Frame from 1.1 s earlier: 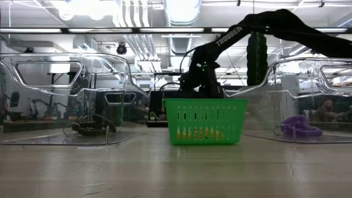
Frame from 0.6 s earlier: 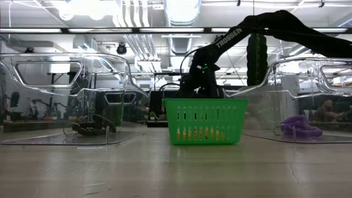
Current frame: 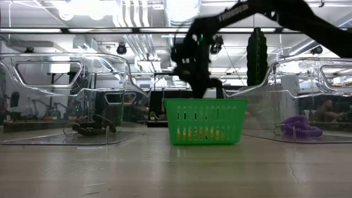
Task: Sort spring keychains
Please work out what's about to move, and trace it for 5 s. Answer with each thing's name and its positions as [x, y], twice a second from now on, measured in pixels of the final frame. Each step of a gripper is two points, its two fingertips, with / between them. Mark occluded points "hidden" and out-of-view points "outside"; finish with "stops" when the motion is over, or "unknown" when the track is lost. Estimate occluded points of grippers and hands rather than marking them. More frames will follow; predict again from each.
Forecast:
yellow spring keychain: hidden hidden hidden [193, 80] [191, 85] [184, 69] [197, 97] [200, 111] [201, 133] stops
robot's right gripper: [198, 103]/[198, 103] [174, 41]/[174, 41] outside [196, 70]/[196, 70] [190, 89]/[198, 94] [184, 42]/[194, 52] [185, 74]/[203, 88] [181, 75]/[209, 87] [165, 55]/[192, 78] outside/[169, 14] outside/[204, 2]

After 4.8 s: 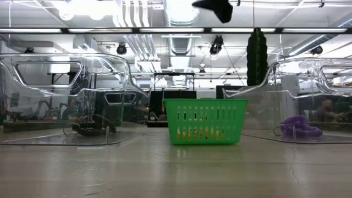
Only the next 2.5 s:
robot's left gripper: outside outside [111, 11]/[108, 3] [105, 19]/[100, 11] [97, 32]/[93, 25] [93, 37]/[89, 30]
robot's right gripper: outside/[190, 5] outside/[226, 14] [274, 2]/[258, 24] [291, 17]/[272, 38] [291, 23]/[273, 43] [285, 40]/[269, 56]

